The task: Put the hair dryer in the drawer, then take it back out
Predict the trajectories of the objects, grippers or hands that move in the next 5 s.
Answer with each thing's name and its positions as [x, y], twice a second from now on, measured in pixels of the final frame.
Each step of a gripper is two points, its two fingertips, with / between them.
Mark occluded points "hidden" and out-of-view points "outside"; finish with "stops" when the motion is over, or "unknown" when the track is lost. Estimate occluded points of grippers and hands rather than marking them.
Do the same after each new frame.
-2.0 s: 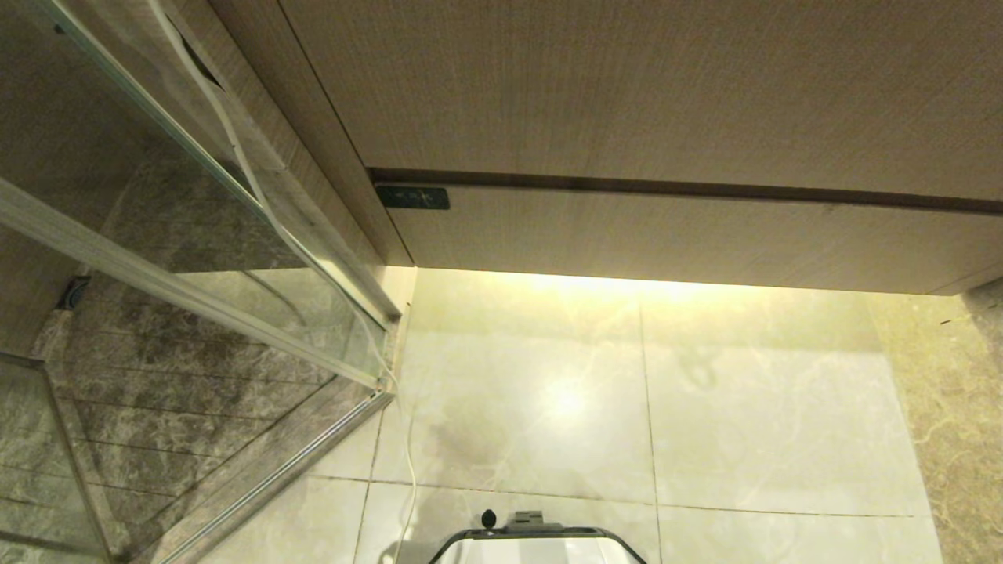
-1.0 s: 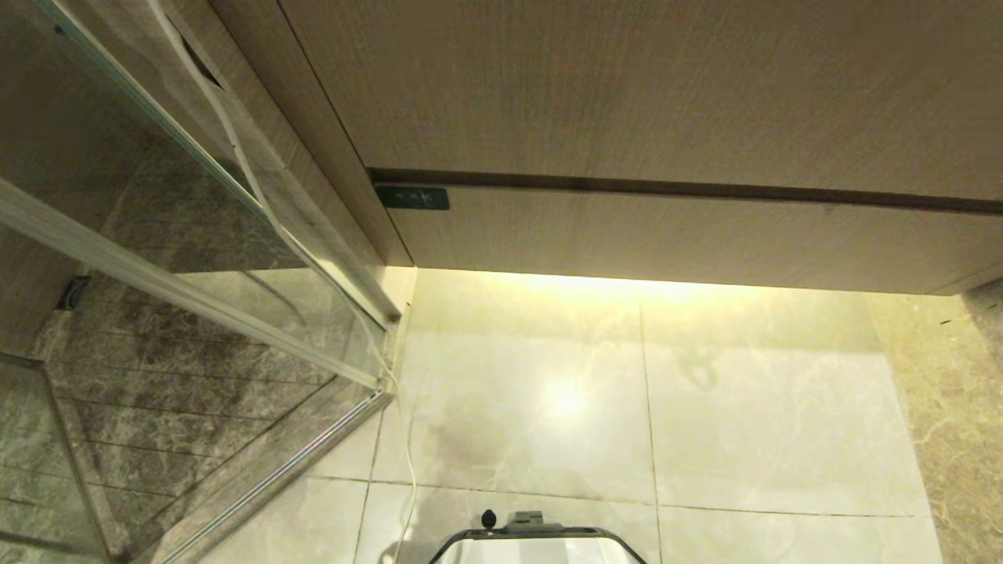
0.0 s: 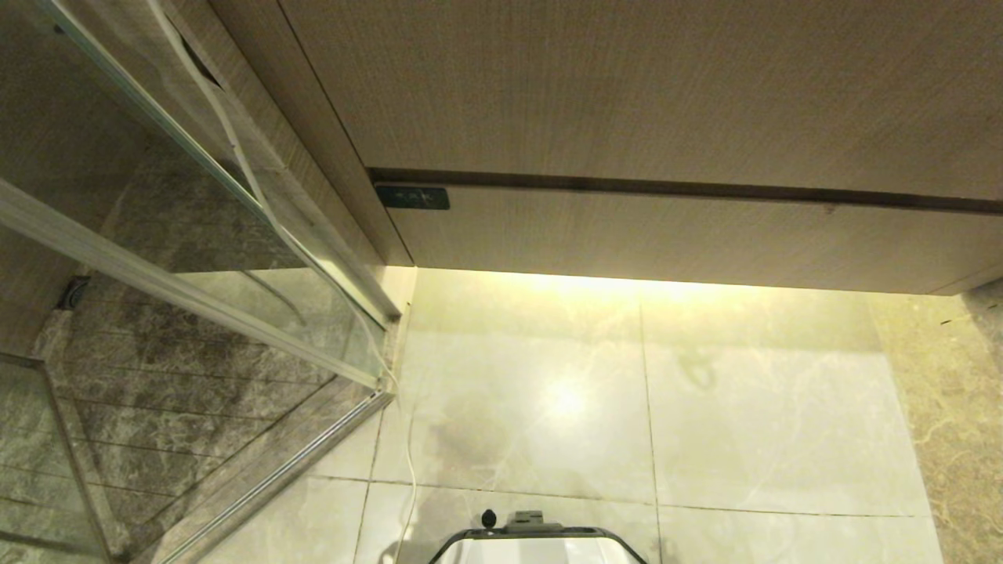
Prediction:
robot's right gripper: outside [996, 452]/outside [857, 353]/[908, 290] [787, 335]/[817, 259] [774, 296]/[806, 221] [764, 277]/[798, 204] [754, 269]/[787, 200] [746, 263]/[780, 195] [741, 267]/[774, 203] [749, 283]/[786, 222] [755, 298]/[795, 238]

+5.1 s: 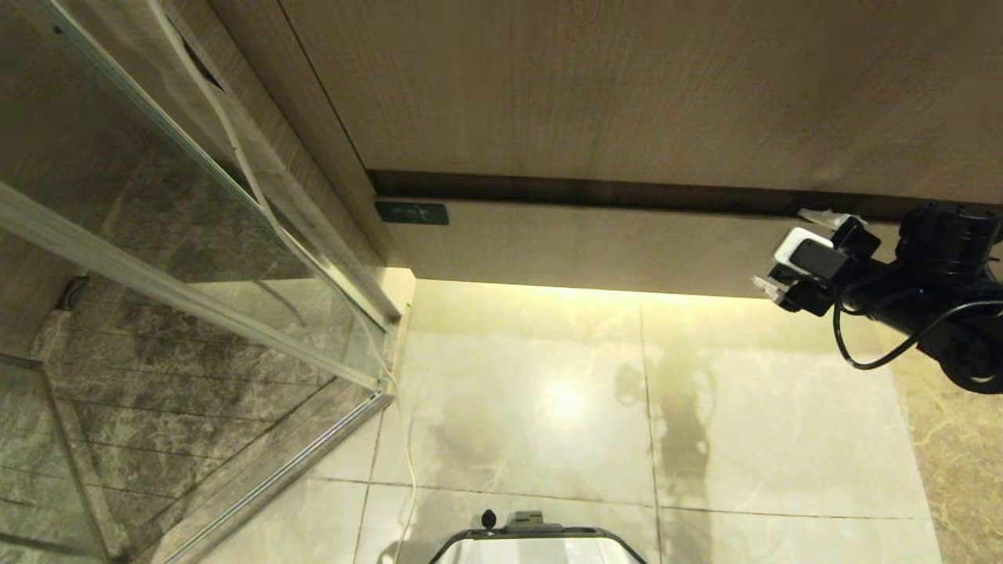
wooden drawer: [683, 246] [686, 275] [688, 305] [690, 334] [692, 363] stops
robot's right gripper: [757, 303]/[796, 243] [764, 321]/[803, 260] [810, 364]/[851, 291] [940, 465]/outside outside outside outside outside outside outside outside

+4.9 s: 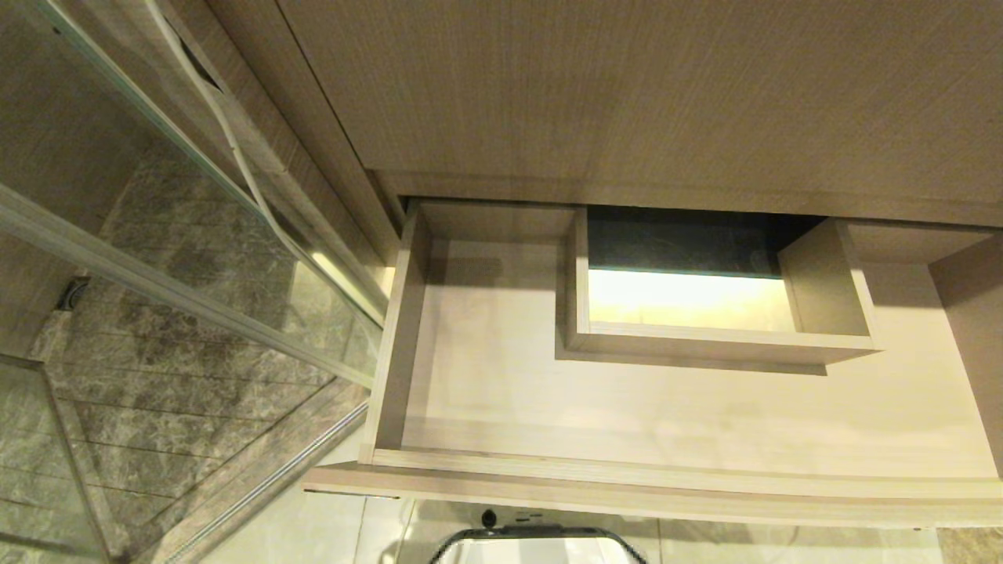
wooden drawer: [693, 371] [693, 371] [693, 371] [693, 371] [693, 371] [727, 405] [730, 411] [710, 405] [662, 387] [651, 386] [641, 389]
white hair dryer: hidden hidden hidden hidden hidden hidden hidden hidden [875, 23] [837, 37] [791, 80]

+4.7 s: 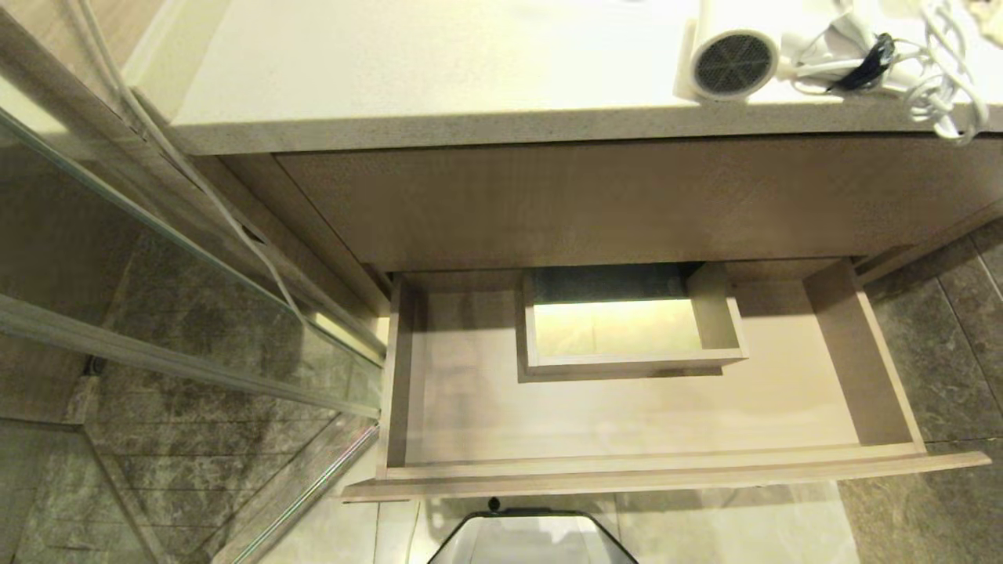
wooden drawer: [646, 387] [637, 391] [633, 392] [629, 393] [627, 393] [628, 395] [628, 398] [630, 424] [633, 453] [635, 462] [635, 463]
white hair dryer: [815, 50] [769, 106] [750, 132] [733, 154] [729, 158] [729, 160] [730, 163] [744, 198] [760, 239] [765, 253] [766, 255]

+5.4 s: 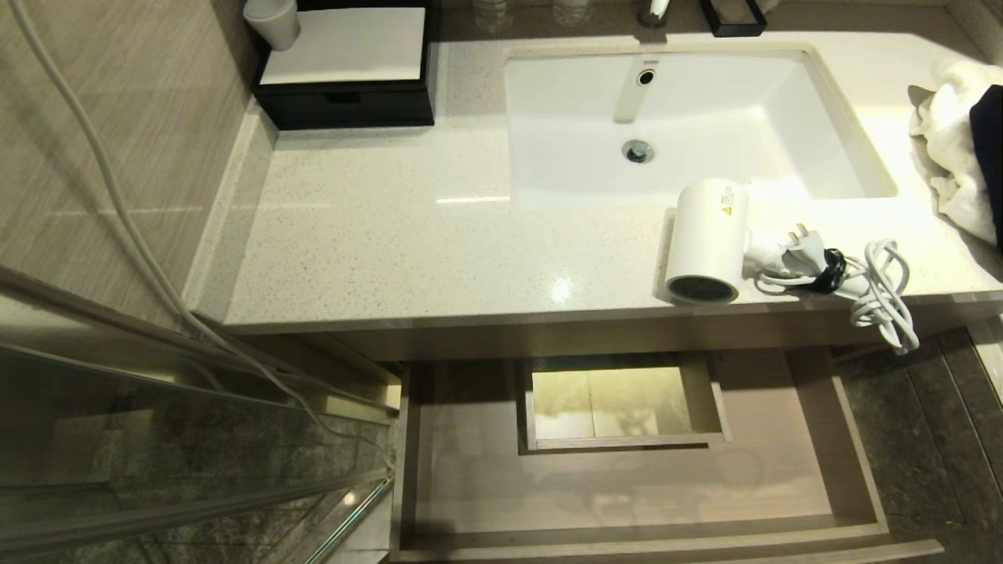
robot's right gripper: outside outside [966, 293]/[986, 285] [891, 321]/[939, 283] [854, 334]/[884, 266] [833, 333]/[852, 255] [815, 329]/[831, 253] [814, 314]/[833, 238] [824, 309]/[844, 226] [838, 325]/[858, 237] [858, 337]/[882, 239]

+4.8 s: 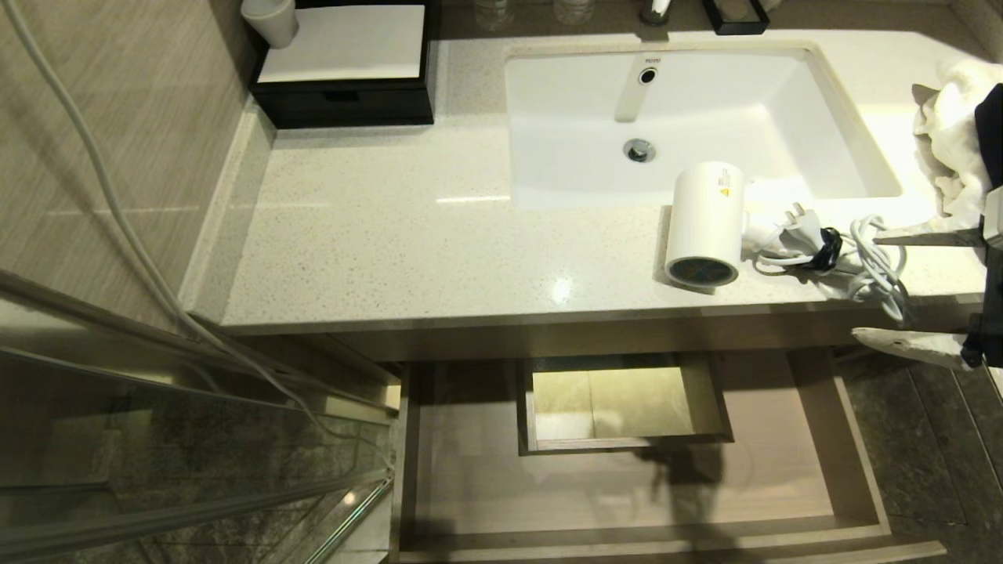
white hair dryer: [763, 238] [763, 238] [763, 238] [763, 238] [763, 238] [763, 238] [762, 245] [760, 259] [769, 246] [791, 231] [812, 215]
robot's right gripper: [850, 333]/[872, 240] [866, 341]/[892, 239] [861, 308]/[894, 204] [840, 310]/[864, 210] [816, 298]/[835, 208] [794, 307]/[806, 225] [792, 306]/[802, 243] [795, 295]/[801, 259] [806, 290]/[813, 254] [830, 281]/[843, 248] [857, 263]/[875, 229]

